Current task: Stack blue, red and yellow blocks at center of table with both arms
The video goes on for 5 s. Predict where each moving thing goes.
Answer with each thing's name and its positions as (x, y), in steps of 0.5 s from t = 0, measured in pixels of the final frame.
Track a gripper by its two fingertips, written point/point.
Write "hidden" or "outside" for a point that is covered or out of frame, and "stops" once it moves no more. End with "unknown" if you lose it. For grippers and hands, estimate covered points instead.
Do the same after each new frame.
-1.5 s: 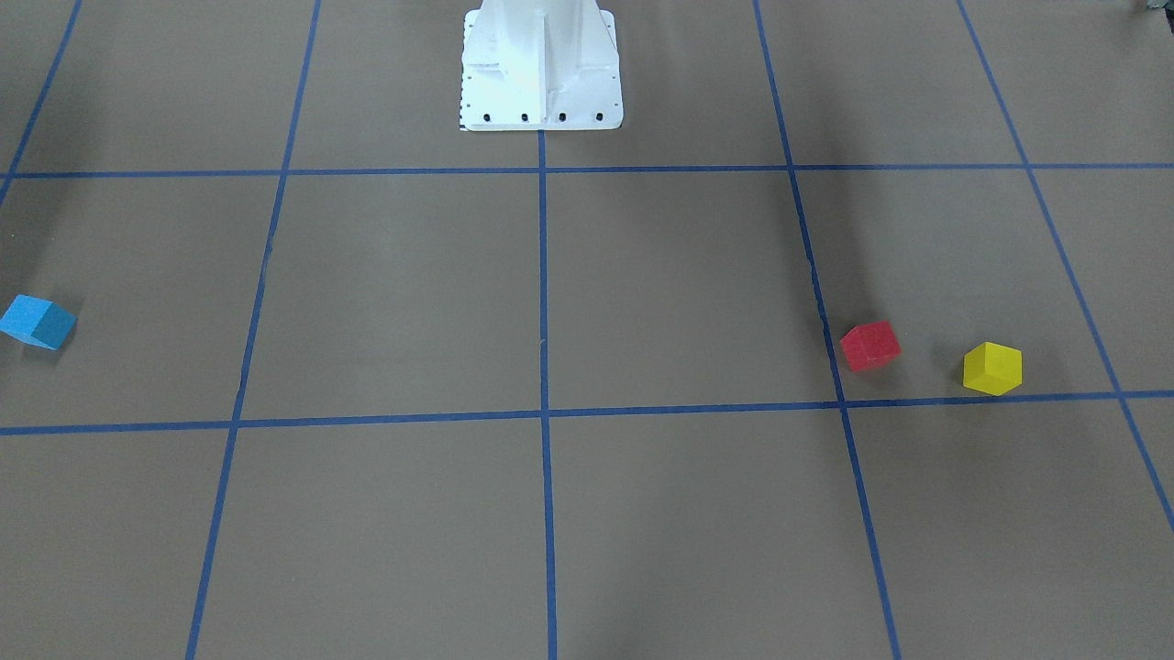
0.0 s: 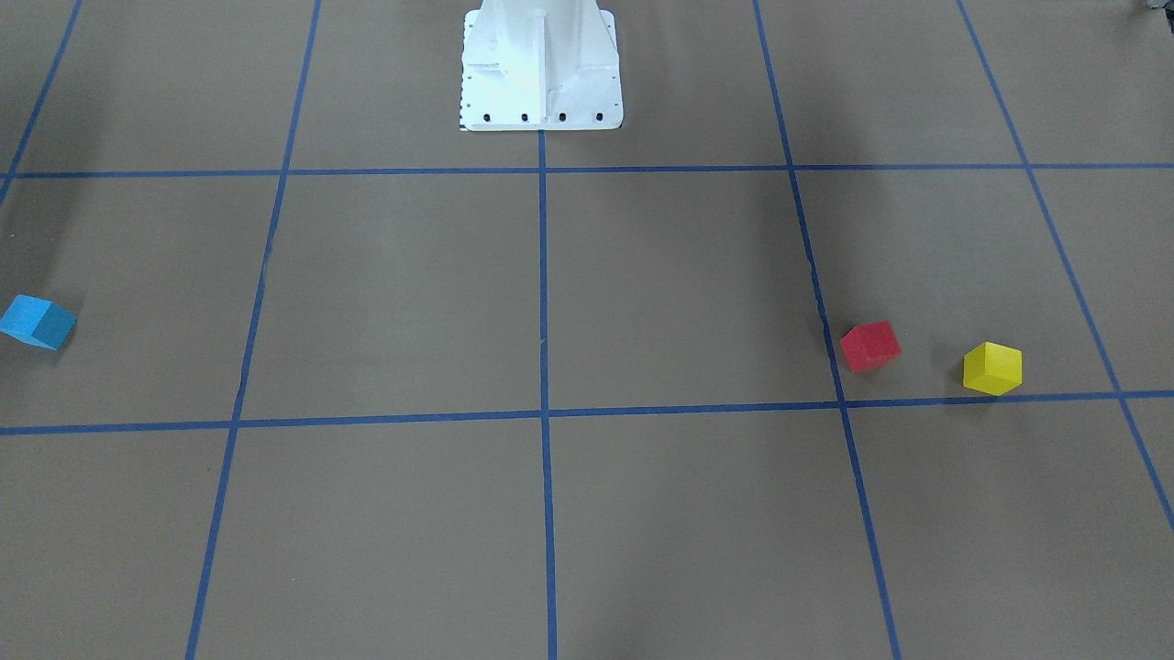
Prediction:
blue block: (37, 323) (37, 323) (37, 323) (37, 323) (37, 323) (37, 323) (51, 324) (195, 340) (339, 356) (450, 355) (518, 331)
robot's right gripper: outside outside outside outside (42, 315)/outside (53, 323)/outside (59, 334)/(19, 330) (153, 380)/(114, 386) (382, 377)/(345, 390) (519, 336)/(482, 341) (565, 325)/(529, 328)

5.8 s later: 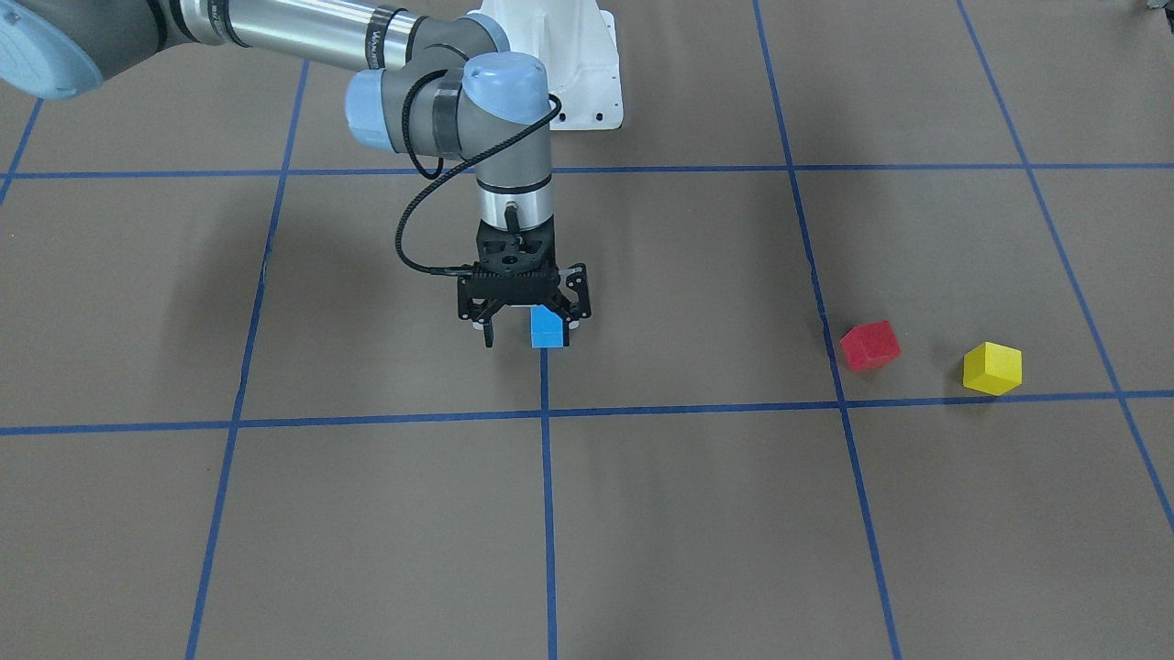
red block: (869, 346) (869, 346) (869, 346) (869, 346) (869, 346) (869, 346) (823, 331) (772, 313) (712, 304) (641, 304) (571, 304)
robot's left gripper: outside outside outside/(1117, 258) (997, 329)/(934, 324) (923, 354)/(863, 356) (904, 354)/(845, 357) (885, 355)/(848, 356) (836, 327)/(796, 326) (671, 308)/(628, 307) (585, 295)/(545, 295) (577, 318)/(538, 317)
robot's right gripper: (565, 346)/(494, 348) (345, 438)/(249, 448) (4, 429)/outside outside outside outside outside outside outside outside outside

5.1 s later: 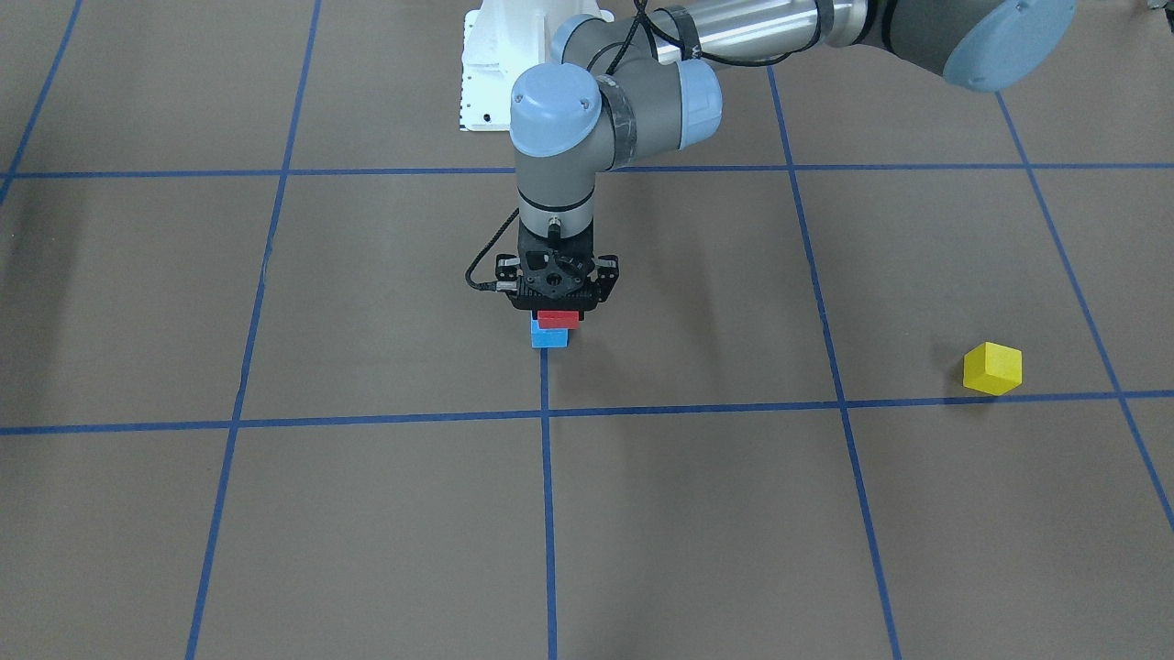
robot's left gripper: (576, 319)/(537, 318) (570, 314)/(531, 312) (569, 312)/(528, 311) (581, 306)/(513, 302) (699, 292)/(625, 279) (970, 286)/(892, 264) (1057, 282)/(986, 261) (1058, 314)/(993, 297) (1039, 363)/(975, 347) (1035, 385)/(970, 365) (1035, 382)/(972, 363)

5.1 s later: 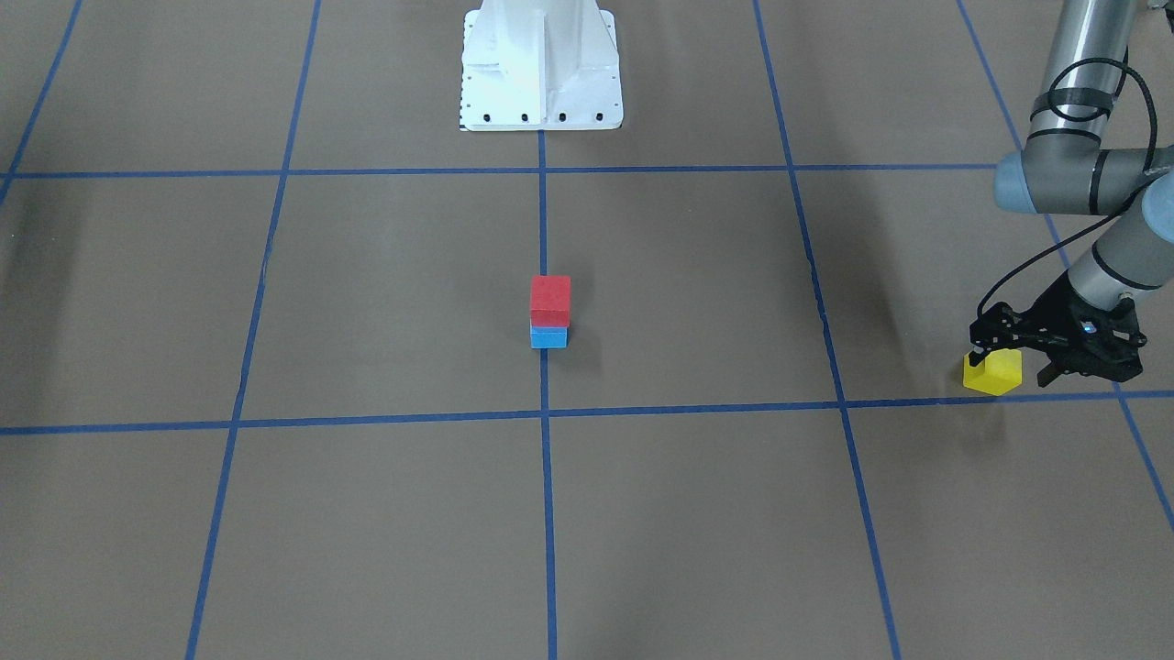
yellow block: (992, 368) (915, 352) (838, 336) (741, 315) (601, 287) (556, 279) stops
robot's left gripper: (1034, 382)/(971, 363) (995, 380)/(958, 368) (947, 368)/(905, 356) (733, 316)/(690, 310) (592, 291)/(550, 289) (570, 284)/(529, 282) (575, 283)/(523, 280) (629, 258)/(553, 250) (955, 243)/(866, 222) outside outside

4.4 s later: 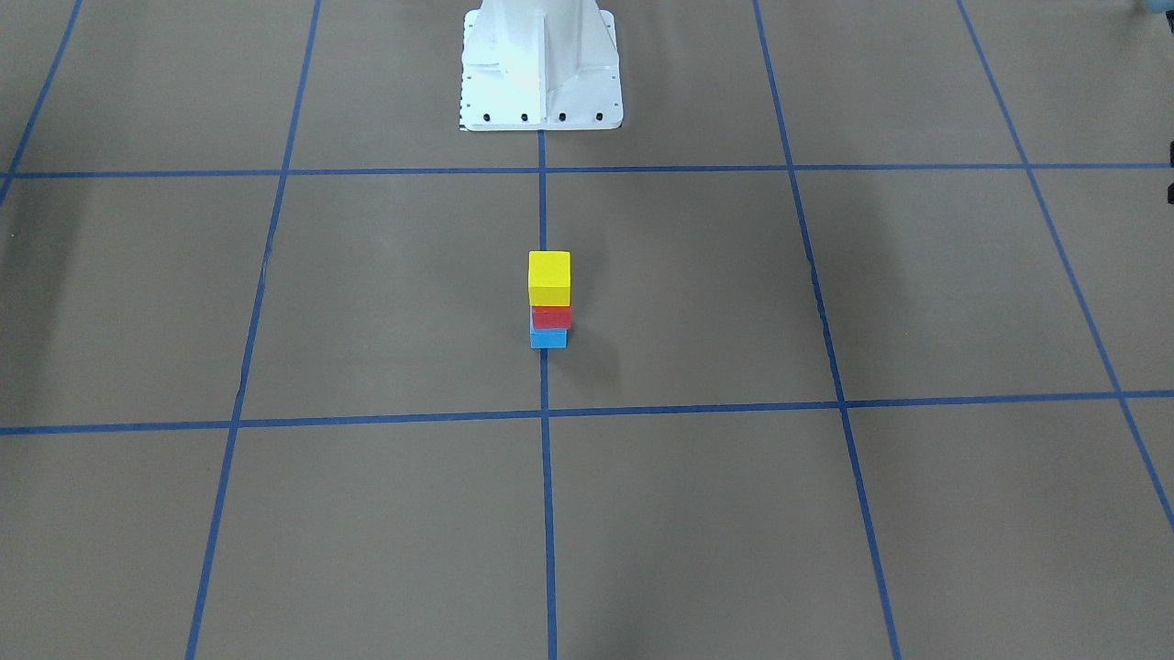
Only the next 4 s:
robot's left gripper: outside/(1172, 200) outside outside outside outside outside stops

